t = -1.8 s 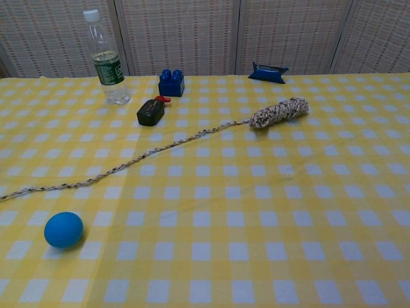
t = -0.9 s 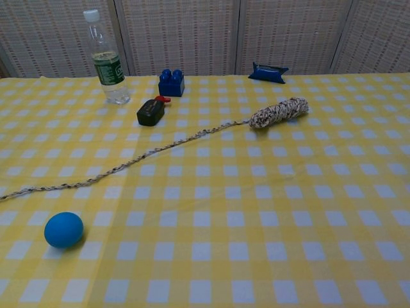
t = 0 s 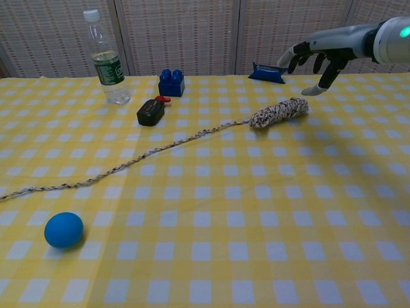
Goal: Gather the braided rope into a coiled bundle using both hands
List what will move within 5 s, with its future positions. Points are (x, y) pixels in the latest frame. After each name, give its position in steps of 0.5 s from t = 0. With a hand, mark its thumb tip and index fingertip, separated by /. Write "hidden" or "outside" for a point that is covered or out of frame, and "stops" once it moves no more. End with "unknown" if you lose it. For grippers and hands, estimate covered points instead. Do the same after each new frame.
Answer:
braided rope bundle: (259, 119) (259, 119) (260, 119) (260, 120) (259, 121) (259, 121) (259, 121) (262, 122) (260, 115) (259, 105) (259, 100)
left robot hand: outside outside outside outside outside outside outside outside outside (4, 137)/(27, 110) (31, 155)/(49, 134)
right robot hand: (303, 92)/(279, 66) (289, 87)/(270, 81) (289, 95)/(272, 92) (295, 113)/(275, 92) (297, 127)/(278, 95) (289, 128)/(277, 109) (284, 133)/(275, 111) (282, 129)/(278, 113) (278, 120)/(275, 104) (278, 110)/(275, 92) (278, 105)/(275, 87)

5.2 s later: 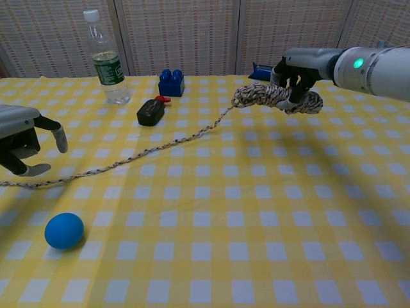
braided rope bundle: (258, 100) (256, 100) (259, 100) (261, 102) (262, 102) (257, 97) (230, 87) (175, 71) (141, 65) (142, 76) (128, 60)
left robot hand: (49, 167)/(64, 151) (54, 182)/(65, 168) (55, 185)/(61, 176) (55, 185)/(56, 178) (54, 182)/(53, 176) (52, 161)/(51, 156) (67, 106)/(64, 99) (101, 30)/(95, 21) outside outside (109, 5)/(106, 0)
right robot hand: (277, 105)/(274, 87) (275, 105)/(272, 87) (278, 105)/(276, 88) (279, 107)/(277, 89) (279, 107)/(278, 89) (274, 103)/(273, 84) (247, 94)/(247, 71) (193, 80)/(196, 53) (153, 73)/(156, 44) (156, 87)/(156, 55) (149, 75)/(145, 32)

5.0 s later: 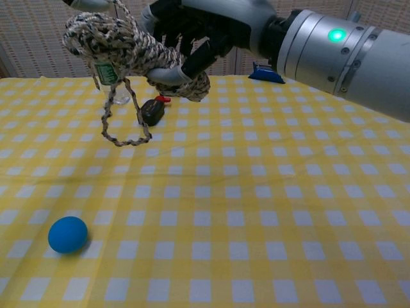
braided rope bundle: (128, 60) (151, 18) (163, 3) (173, 0) (184, 2) (176, 13) (149, 36) (126, 67) (120, 60) (133, 31) (152, 14)
left robot hand: (109, 5)/(106, 0) (86, 55)/(81, 48) (68, 82)/(61, 76) (57, 89)/(50, 83) (51, 69)/(44, 62) outside outside outside outside (97, 37)/(92, 30) (87, 61)/(80, 54)
right robot hand: (149, 75)/(145, 32) (151, 5)/(149, 0) outside outside outside (168, 3)/(174, 0) (154, 44)/(163, 16) (133, 78)/(133, 46) (127, 75)/(129, 38) (133, 39)/(134, 6) (146, 7)/(147, 0)

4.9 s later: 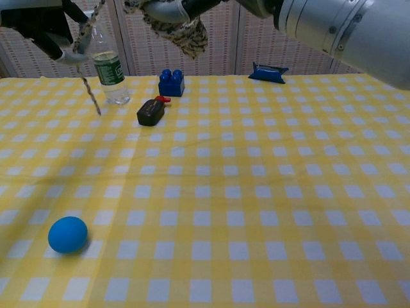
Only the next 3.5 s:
braided rope bundle: (151, 16) (160, 6) (170, 3) (184, 3) (208, 8) (240, 9) (251, 8) (250, 10)
left robot hand: (87, 58)/(81, 52) (85, 71)/(76, 64) (76, 89)/(66, 83) (66, 92)/(57, 86) (33, 114)/(25, 108) outside outside outside
right robot hand: (143, 8)/(144, 0) (157, 0)/(158, 0) outside outside outside (224, 0)/(227, 0) (233, 0)/(236, 0) (231, 1)/(235, 0)

